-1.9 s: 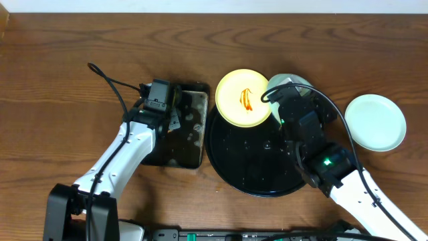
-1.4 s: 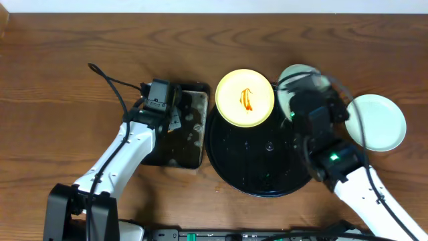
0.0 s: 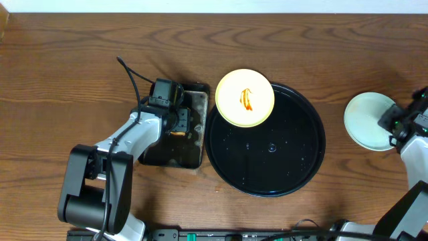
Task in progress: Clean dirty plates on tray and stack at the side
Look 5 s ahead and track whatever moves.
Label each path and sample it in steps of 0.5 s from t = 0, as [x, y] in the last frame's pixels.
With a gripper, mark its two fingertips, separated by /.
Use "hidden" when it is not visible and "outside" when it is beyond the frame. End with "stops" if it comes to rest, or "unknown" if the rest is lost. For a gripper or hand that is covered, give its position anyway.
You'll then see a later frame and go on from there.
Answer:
green and orange sponge: [178, 121] [178, 121] [179, 118] [179, 116] [180, 114] stops
robot's left gripper: [168, 120]/[185, 121] [172, 118]/[183, 118] [175, 115]/[182, 115] [167, 109]/[187, 110] [178, 106]/[180, 106] [167, 104]/[185, 105] [171, 112]/[182, 112] [174, 116]/[177, 116] [165, 110]/[183, 110] [175, 115]/[177, 115] [176, 113]/[177, 113]
robot's right gripper: [390, 114]/[404, 122] [320, 122]/[333, 127] [305, 124]/[319, 127] [305, 124]/[318, 127] [305, 124]/[318, 127] [305, 125]/[318, 127] [305, 125]/[318, 127] [305, 125]/[318, 128] [305, 125]/[318, 127] [305, 125]/[318, 127] [300, 112]/[312, 113]

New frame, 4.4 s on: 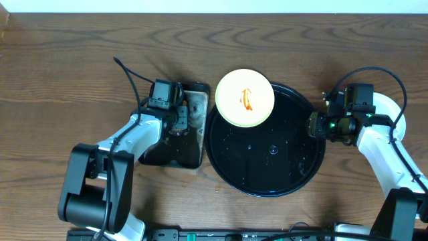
yellow plate: [245, 98] [245, 98] [245, 98] [245, 98] [245, 104] [255, 121] [257, 127] stops
green and orange sponge: [178, 116] [178, 113] [178, 112] [178, 112] [178, 112] [178, 112] [203, 109] [246, 120] [254, 118] [259, 120] [261, 126]
robot's left gripper: [174, 116]/[178, 116] [175, 115]/[177, 115] [176, 113]/[177, 113] [176, 115]/[177, 115] [176, 115]/[178, 115] [176, 115]/[178, 115] [202, 109]/[204, 109] [245, 120]/[247, 120] [251, 116]/[252, 117] [249, 118]/[250, 118] [257, 126]/[258, 126]
robot's right gripper: [305, 125]/[318, 128] [302, 121]/[314, 122] [278, 84]/[293, 81] [266, 91]/[279, 89] [272, 100]/[272, 100] [284, 116]/[284, 116] [284, 124]/[284, 124] stops

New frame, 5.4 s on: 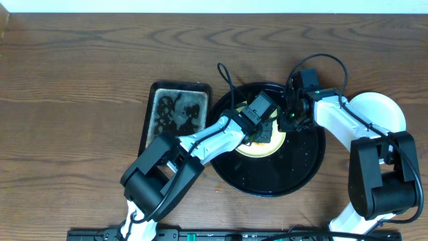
green and orange sponge: [263, 131] [258, 125] [261, 133] [265, 138] [266, 132] [265, 125] [270, 126] [270, 129] [259, 127] [245, 125] [235, 123]
robot's left gripper: [260, 131]/[261, 131] [249, 124]/[251, 124] [252, 133]/[253, 133] [266, 140]/[267, 141] [262, 132]/[263, 132] [257, 122]/[258, 122] [276, 125]/[277, 125] [273, 130]/[274, 129] [274, 133]/[275, 133] [255, 128]/[256, 128] [227, 123]/[228, 123]

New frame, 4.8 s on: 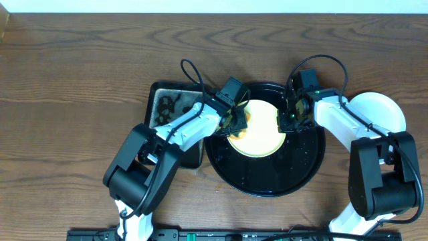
yellow plate: [255, 129] [255, 129] [255, 129] [250, 130] [244, 132] [243, 125] [260, 116] [275, 114] [279, 114] [273, 126] [277, 124]
green and orange sponge: [238, 124] [221, 118] [196, 109] [188, 110] [187, 113] stops
robot's left gripper: [234, 126]/[235, 126] [210, 105]/[212, 105] [181, 106]/[182, 105] [170, 119]/[171, 119] [169, 123]/[171, 123] stops
robot's right gripper: [284, 128]/[284, 128] [283, 129]/[283, 129] [283, 128]/[283, 128] [280, 125]/[280, 125] [271, 127]/[271, 127] [265, 124]/[265, 124] [289, 118]/[289, 118] [302, 117]/[302, 117] [310, 111]/[310, 111] [302, 119]/[302, 119] [309, 110]/[309, 110]

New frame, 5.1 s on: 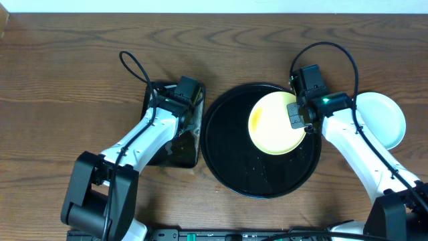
yellow plate: [278, 123] [281, 113] [275, 96] [275, 90] [286, 91] [297, 92] [339, 97] [371, 107] [377, 114] [376, 121] [376, 121]
green and orange sponge: [187, 115] [187, 115] [187, 115] [184, 116] [179, 118] [175, 119] [176, 119] [176, 119] [174, 116] stops
robot's left gripper: [169, 123]/[171, 122] [170, 122]/[171, 122] [170, 121]/[171, 121] [170, 121]/[171, 121] [176, 115]/[178, 115] [173, 120]/[174, 120] [174, 121]/[180, 121] [175, 121]/[181, 121] [174, 120]/[185, 120] [169, 113]/[182, 113] [174, 120]/[176, 120]
robot's right gripper: [306, 112]/[306, 112] [313, 99]/[313, 99] [297, 85]/[297, 85] [293, 81]/[293, 81] [307, 80]/[307, 80] [331, 91]/[331, 91] [377, 105]/[377, 105] [407, 121]/[407, 121] [401, 115]/[412, 126] [342, 111]/[355, 118] [333, 110]/[347, 116]

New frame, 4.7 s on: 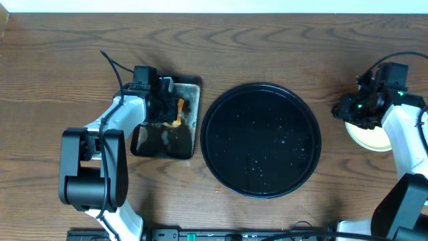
robot's left gripper: [172, 115]/[173, 115] [162, 112]/[175, 112] [161, 109]/[178, 109] [170, 112]/[178, 112] [165, 105]/[180, 105] [161, 110]/[179, 110] [170, 119]/[171, 119] [151, 108]/[176, 107] [134, 144]/[161, 139] [126, 147]/[154, 142] [119, 148]/[150, 144]
robot's right gripper: [333, 110]/[347, 116] [333, 110]/[347, 116] [333, 110]/[347, 116] [333, 110]/[347, 116] [333, 110]/[347, 116] [333, 110]/[347, 116] [333, 111]/[347, 116] [329, 109]/[344, 114] [301, 117]/[332, 115] [308, 118]/[343, 115] [314, 128]/[351, 124]

